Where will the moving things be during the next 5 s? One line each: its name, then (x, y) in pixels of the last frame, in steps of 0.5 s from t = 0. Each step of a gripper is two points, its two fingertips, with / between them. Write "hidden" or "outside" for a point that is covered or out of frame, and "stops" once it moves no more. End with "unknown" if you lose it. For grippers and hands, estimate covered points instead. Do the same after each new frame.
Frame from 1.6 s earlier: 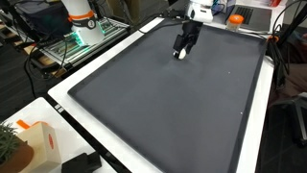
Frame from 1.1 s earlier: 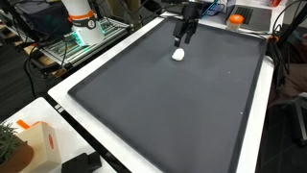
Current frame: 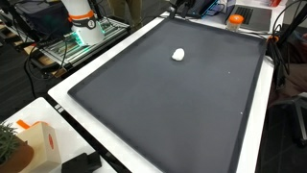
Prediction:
gripper: (172, 18)/(182, 18) (181, 27)/(190, 22) (183, 40)/(192, 34) (173, 48)/(183, 43) (171, 47)/(183, 39) (171, 47)/(183, 40) (176, 50)/(190, 44) (185, 53)/(199, 47) (188, 56)/(201, 52) (187, 57)/(199, 53) (183, 59)/(194, 54)

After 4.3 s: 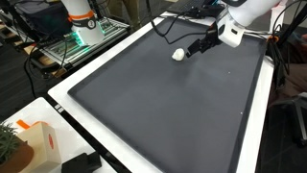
gripper: (187, 57)/(200, 52) (184, 58)/(196, 54) (179, 59)/(190, 54) (175, 58)/(186, 52) (174, 58)/(184, 52) (173, 57)/(183, 50) (174, 49)/(188, 40) (170, 45)/(184, 37) (170, 45)/(185, 37) (170, 52)/(185, 44) (169, 53)/(184, 45)

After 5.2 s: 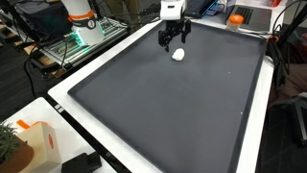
gripper: (168, 51)/(183, 43) (169, 50)/(184, 42) (169, 49)/(184, 41) (167, 46)/(182, 37) (169, 45)/(184, 36) (174, 43)/(189, 34) (171, 40)/(185, 32) (168, 41)/(181, 33) (169, 41)/(182, 33) (169, 41)/(182, 33) (169, 43)/(183, 36)

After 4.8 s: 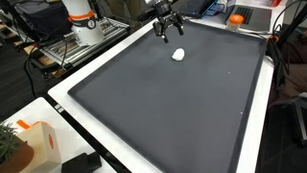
gripper: (169, 42)/(182, 35) (171, 43)/(185, 35) (175, 39)/(189, 31) (175, 40)/(188, 33) (174, 41)/(187, 36) (173, 43)/(185, 39) (172, 45)/(184, 41) (173, 45)/(184, 41) (175, 45)/(187, 39) (173, 43)/(184, 35) (157, 47)/(166, 37)

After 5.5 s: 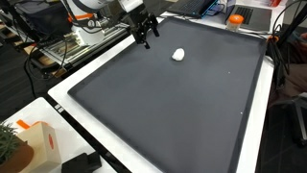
gripper: (149, 48)/(157, 37) (152, 42)/(162, 31) (143, 57)/(157, 51) (140, 55)/(155, 49) (149, 44)/(164, 37) (153, 5)/outside (155, 11)/(172, 3) (157, 29)/(170, 17) (165, 46)/(176, 37) (171, 56)/(180, 49) (177, 57)/(179, 55)

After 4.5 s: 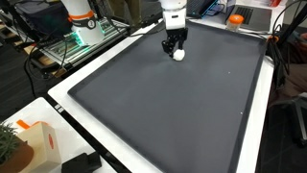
white dough lump: (178, 55) (179, 56) (181, 60) (181, 60) (180, 63) (181, 61) (180, 61) (180, 59) (178, 59) (175, 59) (174, 57)
gripper: (172, 57)/(180, 50) (177, 57)/(179, 55) (179, 59)/(179, 58) (179, 60)/(180, 60) (178, 61)/(180, 60) (173, 66)/(181, 61) (167, 66)/(181, 60) (167, 65)/(179, 59) (169, 63)/(179, 58) (159, 64)/(173, 58) (159, 59)/(176, 53)

